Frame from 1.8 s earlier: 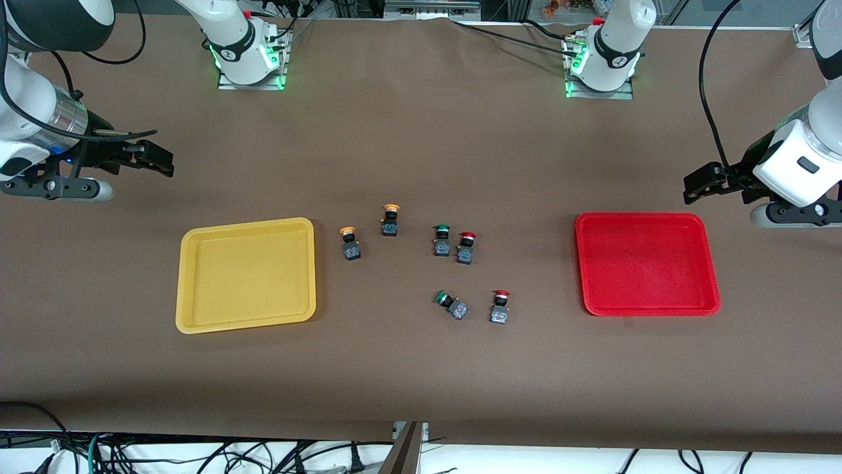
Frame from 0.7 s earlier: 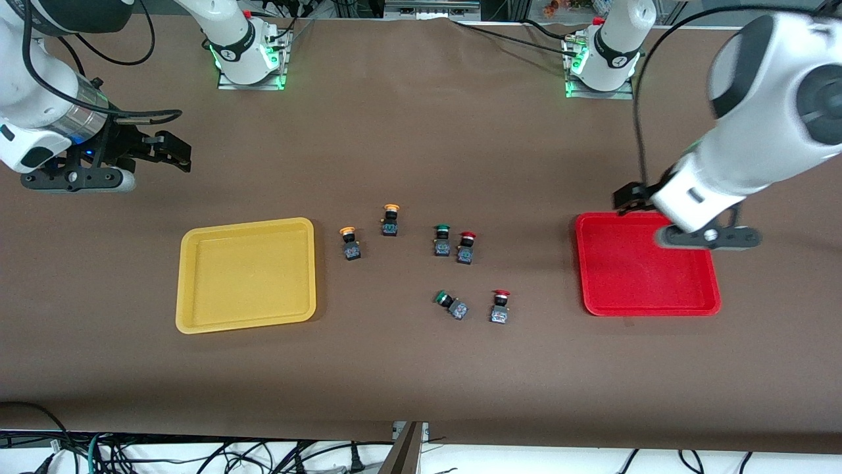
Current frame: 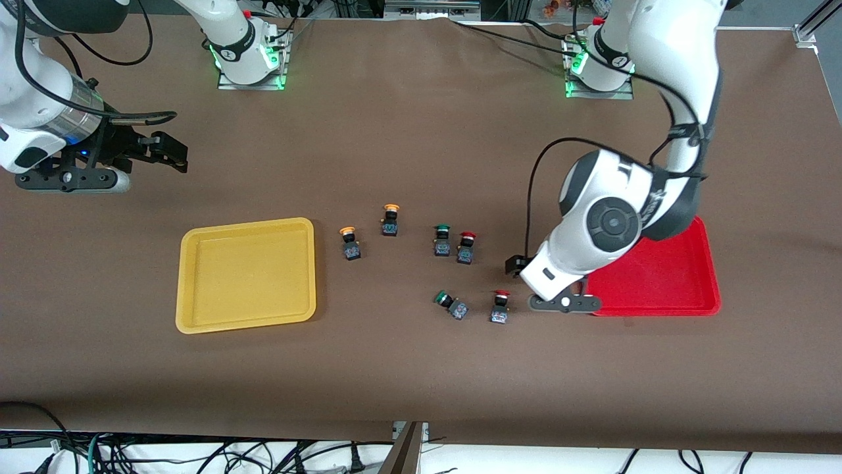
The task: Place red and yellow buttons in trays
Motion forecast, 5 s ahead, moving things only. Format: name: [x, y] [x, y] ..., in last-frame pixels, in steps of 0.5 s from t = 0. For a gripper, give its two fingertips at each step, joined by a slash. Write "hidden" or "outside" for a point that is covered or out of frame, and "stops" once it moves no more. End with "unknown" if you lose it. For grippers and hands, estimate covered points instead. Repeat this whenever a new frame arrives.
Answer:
robot's left gripper: [516, 273]/[556, 275] [487, 282]/[524, 286] [475, 281]/[510, 286] [482, 303]/[517, 307] [489, 307]/[524, 311] [487, 308]/[514, 310] [499, 315]/[515, 317] [551, 309]/[569, 312] [623, 276]/[640, 281] [668, 255]/[683, 260] [666, 253]/[680, 258]

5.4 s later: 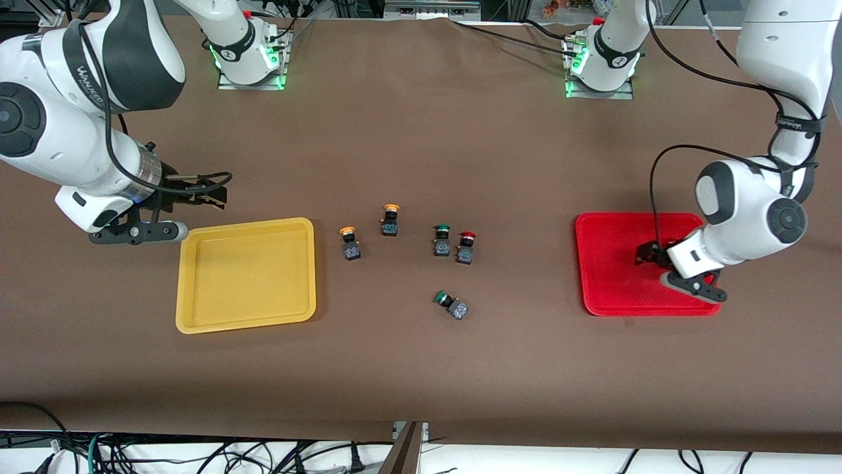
yellow push button: [350, 244] [350, 244] [350, 244] [350, 244] [350, 244] [350, 244] [350, 244] [350, 244] [350, 244] [350, 245] [319, 254]
robot's left gripper: [641, 262]/[672, 274] [548, 264]/[583, 275] [493, 260]/[527, 267] [459, 251]/[493, 256] [452, 246]/[485, 249] [452, 246]/[485, 249] [455, 251]/[489, 253] [457, 252]/[491, 254] [460, 256]/[478, 256] [477, 268]/[492, 268] [553, 279]/[568, 281]
robot's right gripper: [173, 207]/[220, 205] [202, 213]/[248, 207] [271, 242]/[312, 237] [322, 253]/[359, 251] [333, 249]/[368, 247] [334, 248]/[367, 246] [337, 247]/[365, 246] [339, 247]/[364, 246] [343, 247]/[360, 246] [343, 249]/[359, 248] [325, 252]/[341, 251]

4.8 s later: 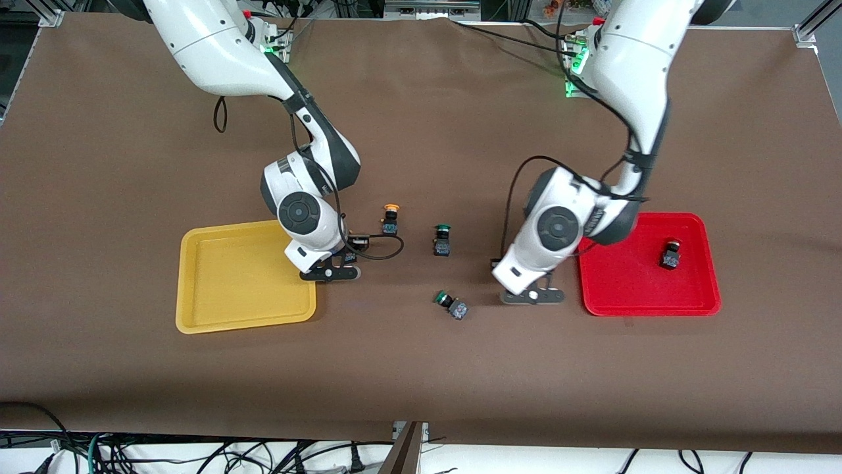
yellow push button: [346, 246] [289, 263] [260, 273] [256, 277] [254, 279] [254, 279] [254, 279] [254, 279] hidden [254, 279] [254, 279]
yellow push button: [389, 220] [389, 220] [389, 220] [389, 220] [389, 220] [389, 220] hidden [359, 234] [275, 256] [272, 261] [280, 258]
robot's left gripper: [508, 274]/[524, 275] [592, 267]/[608, 270] [626, 257]/[641, 261] [616, 259]/[633, 264] [611, 265]/[650, 273] [647, 252]/[692, 259] [705, 192]/[756, 195] [702, 166]/[753, 168] [699, 177]/[750, 178] [703, 177]/[754, 178] [707, 178]/[760, 178]
robot's right gripper: [339, 250]/[354, 250] [289, 266]/[306, 263] [234, 276]/[255, 271] [269, 266]/[300, 262] [359, 230]/[388, 234] [377, 222]/[405, 227] [383, 221]/[403, 225] [343, 241]/[360, 242] [266, 263]/[284, 259] [264, 266]/[281, 263] [273, 263]/[290, 260]

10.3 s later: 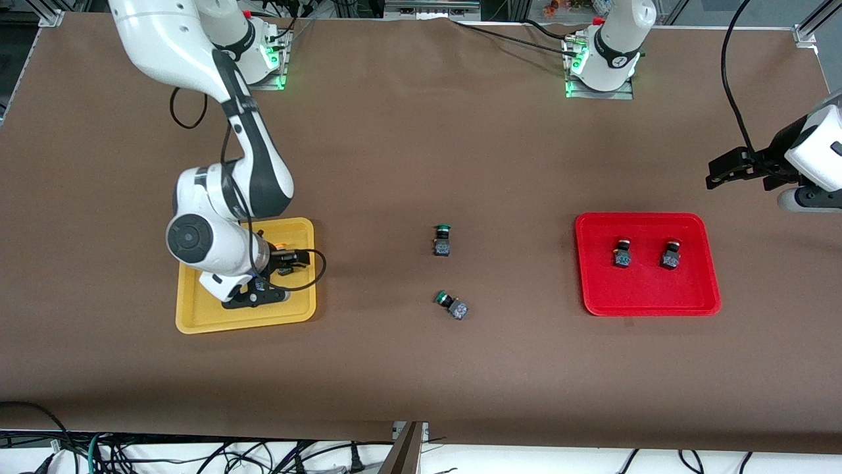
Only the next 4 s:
robot's right gripper: [265, 269]/[302, 263] [228, 229]/[270, 221] [164, 179]/[212, 171] [155, 167]/[203, 159] stops

